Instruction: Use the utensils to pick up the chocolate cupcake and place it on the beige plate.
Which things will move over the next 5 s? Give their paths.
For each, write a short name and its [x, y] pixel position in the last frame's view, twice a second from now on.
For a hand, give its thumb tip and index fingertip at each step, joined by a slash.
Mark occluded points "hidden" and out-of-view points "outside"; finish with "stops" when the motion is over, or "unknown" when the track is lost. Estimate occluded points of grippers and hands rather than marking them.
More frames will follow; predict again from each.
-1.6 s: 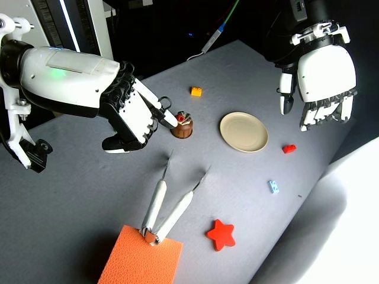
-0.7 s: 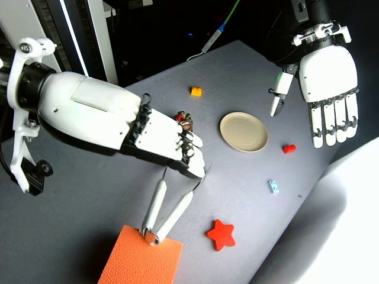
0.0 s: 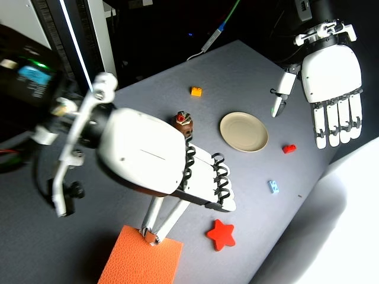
white-handled metal tongs: [168, 208] [168, 208] [168, 208] [168, 208] [168, 208] [168, 208] [168, 208] [166, 212] [163, 221] [161, 225] [160, 225]
orange textured box: [141, 260] [141, 260] [141, 260] [141, 260] [141, 260] [141, 260] [140, 261] [140, 263] [143, 268] [141, 271] [140, 271]
left robot hand: [163, 177]/[227, 174] [160, 183]/[223, 180] [158, 188]/[220, 187] [156, 193]/[218, 195] [154, 196]/[215, 199] [152, 198]/[209, 203] [152, 198]/[209, 202] [151, 200]/[206, 204] [150, 201]/[201, 205] [148, 204]/[197, 208] [148, 204]/[196, 208]
right robot hand: [274, 116]/[321, 147] [272, 115]/[318, 146] [271, 113]/[315, 145] [271, 113]/[314, 144] [271, 112]/[314, 145] [271, 112]/[314, 145] [271, 112]/[313, 145] [269, 112]/[312, 145] [268, 111]/[310, 144] stops

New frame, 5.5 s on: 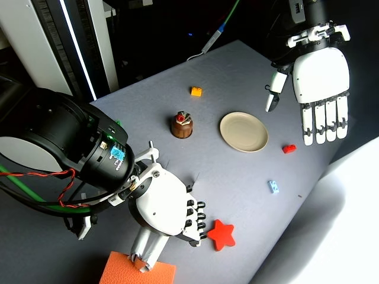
white-handled metal tongs: [159, 225] [159, 225] [160, 224] [160, 224] [160, 223] [158, 222] [162, 209] [177, 183] [190, 157] [192, 145] [188, 138]
left robot hand: [147, 204]/[195, 208] [147, 204]/[195, 208] [149, 203]/[193, 206] [150, 202]/[192, 206] [153, 202]/[189, 205] [152, 200]/[184, 203] [154, 188]/[184, 189] [167, 163]/[195, 162] [178, 139]/[206, 138] [179, 130]/[207, 129] [176, 123]/[203, 122]

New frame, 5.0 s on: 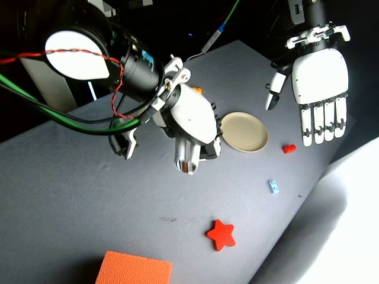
white-handled metal tongs: [188, 138] [183, 140] [185, 147] [183, 154] [183, 159] [185, 161] [185, 161] [183, 160] [186, 158] [202, 158] [228, 159]
left robot hand: [176, 123]/[203, 122] [171, 125]/[197, 124] [173, 132]/[198, 130] [171, 139]/[196, 137] [171, 144]/[196, 143] [173, 146]/[197, 145] [174, 146]/[196, 144] [174, 145]/[195, 144] [177, 143]/[198, 143] [194, 142]/[215, 142] [219, 144]/[241, 144]

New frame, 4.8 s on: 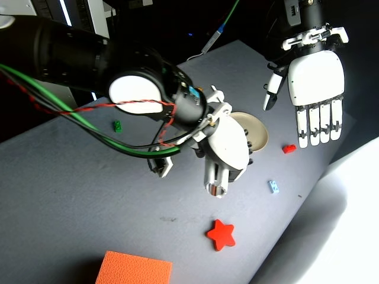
white-handled metal tongs: [219, 160] [241, 158] [243, 157] [249, 156] [247, 156] [244, 157] [242, 160] stops
left robot hand: [210, 144]/[233, 144] [231, 143]/[253, 143] [232, 143]/[254, 142] [237, 141]/[259, 140] [235, 142]/[257, 141] [233, 144]/[254, 143] [231, 146]/[253, 146] [231, 147]/[253, 146] [230, 147]/[253, 146] stops

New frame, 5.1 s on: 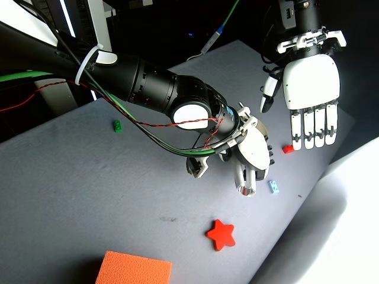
white-handled metal tongs: [243, 163] [244, 166] [247, 165] [250, 166] [244, 168] [226, 170] [209, 172] [198, 173] [187, 175] stops
left robot hand: [229, 148]/[256, 147] [229, 150]/[259, 149] [232, 150]/[262, 147] [233, 150]/[266, 147] [228, 151]/[261, 148] [212, 153]/[244, 151] [197, 154]/[228, 153] [187, 156]/[217, 154] [176, 157]/[205, 156] [175, 155]/[209, 153] [169, 155]/[213, 149]

